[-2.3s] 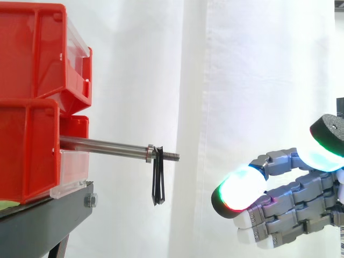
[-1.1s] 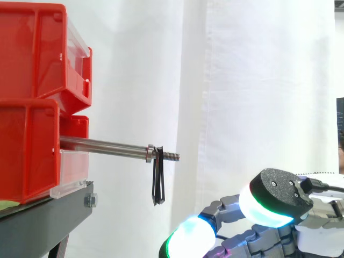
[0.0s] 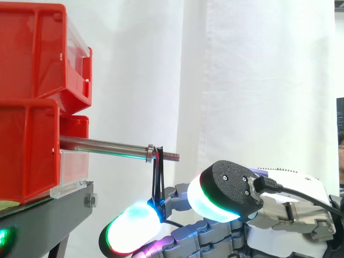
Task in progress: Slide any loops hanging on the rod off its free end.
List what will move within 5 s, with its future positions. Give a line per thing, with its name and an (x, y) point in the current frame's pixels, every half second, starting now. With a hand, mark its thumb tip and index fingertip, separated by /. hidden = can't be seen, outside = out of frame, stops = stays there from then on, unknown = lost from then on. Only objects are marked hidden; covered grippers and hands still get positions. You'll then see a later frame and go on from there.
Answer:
robot hand with glowing fingertips: (192, 197)/(124, 245) (163, 221)/(94, 255) (158, 216)/(84, 257) (176, 211)/(101, 257) (189, 202)/(115, 254) (190, 187)/(119, 245) (191, 182)/(121, 242) (185, 171)/(119, 225) (178, 160)/(115, 211) (181, 178)/(122, 220) (182, 191)/(128, 225)

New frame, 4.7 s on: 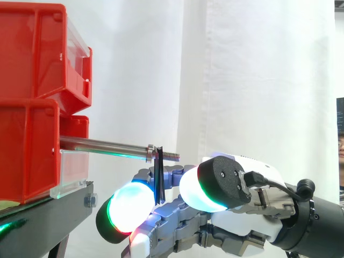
black rubber band: (159, 176) (159, 176) (159, 175) (160, 175) (161, 175) (162, 175) (163, 175) (164, 175) stops
black rubber band: (161, 175) (161, 175) (161, 175) (162, 175) (163, 175) (165, 175) (165, 175) (167, 174) stops
robot hand with glowing fingertips: (183, 189)/(127, 224) (182, 193)/(128, 226) (180, 197)/(130, 228) (178, 199)/(132, 229) (176, 194)/(138, 229) (173, 191)/(143, 229) (172, 188)/(144, 226) (171, 176)/(145, 212) (174, 187)/(149, 219) (178, 198)/(154, 225) (182, 198)/(154, 228)

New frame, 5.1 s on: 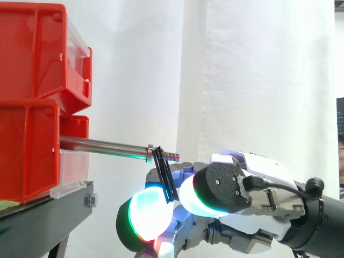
black rubber band: (162, 175) (163, 175) (163, 175) (163, 175) (163, 176) (165, 180) (176, 191) (194, 187) (219, 180) (222, 179) (233, 177)
black rubber band: (166, 174) (167, 174) (167, 174) (166, 174) (167, 175) (169, 178) (181, 190) (200, 186) (226, 177) (234, 178) (242, 175)
black rubber band: (169, 174) (170, 173) (171, 173) (170, 174) (171, 173) (173, 177) (185, 188) (205, 185) (230, 176) (238, 177) (245, 173)
steel rod with threaded end: (119, 150) (119, 150) (119, 150) (119, 150) (119, 150) (119, 151) (120, 156) stops
robot hand with glowing fingertips: (183, 196)/(154, 228) (181, 188)/(160, 227) (177, 180)/(156, 215) (172, 178)/(156, 210) (173, 183)/(158, 209) (175, 189)/(161, 216) (189, 202)/(178, 235) (209, 190)/(200, 223) (236, 183)/(231, 216) (244, 185)/(238, 212) (252, 180)/(242, 200)

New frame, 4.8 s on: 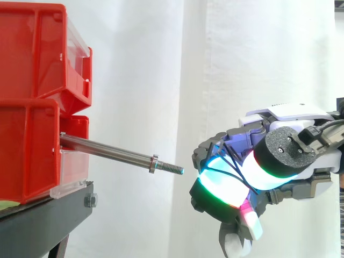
black rubber band: (226, 170) (243, 188) (243, 190) (243, 189) (242, 188) (241, 180) (242, 183) (242, 183) (241, 182) (243, 191) (246, 207)
black rubber band: (236, 170) (250, 182) (252, 181) (251, 178) (250, 175) (242, 163) (242, 167) (242, 167) (242, 167) (248, 176) (257, 191)
black rubber band: (240, 169) (253, 178) (254, 177) (253, 175) (253, 174) (247, 163) (246, 166) (245, 166) (246, 165) (248, 171) (250, 180)
robot hand with glowing fingertips: (247, 175)/(239, 198) (260, 186)/(245, 203) (256, 180)/(246, 201) (254, 174)/(246, 202) (252, 169)/(247, 203) (239, 154)/(247, 197) (243, 160)/(247, 197) (242, 158)/(247, 197) (240, 156)/(246, 197) (242, 159)/(246, 198) (244, 162)/(245, 198)

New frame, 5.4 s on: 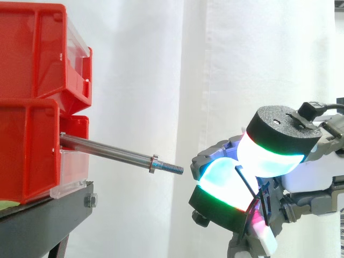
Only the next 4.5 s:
black rubber band: (248, 220) (257, 222) (265, 223) hidden hidden hidden hidden hidden hidden hidden
black rubber band: (265, 204) (271, 206) (276, 207) hidden hidden hidden hidden hidden hidden hidden
black rubber band: (252, 188) (255, 189) (259, 191) (260, 187) (258, 182) (260, 186) (261, 188) (259, 184) stops
robot hand with glowing fingertips: (245, 165)/(245, 199) (246, 168)/(249, 203) (243, 173)/(248, 208) (242, 174)/(247, 208) (242, 173)/(247, 207) (243, 176)/(249, 211) (243, 177)/(250, 213) (242, 174)/(248, 210) stops

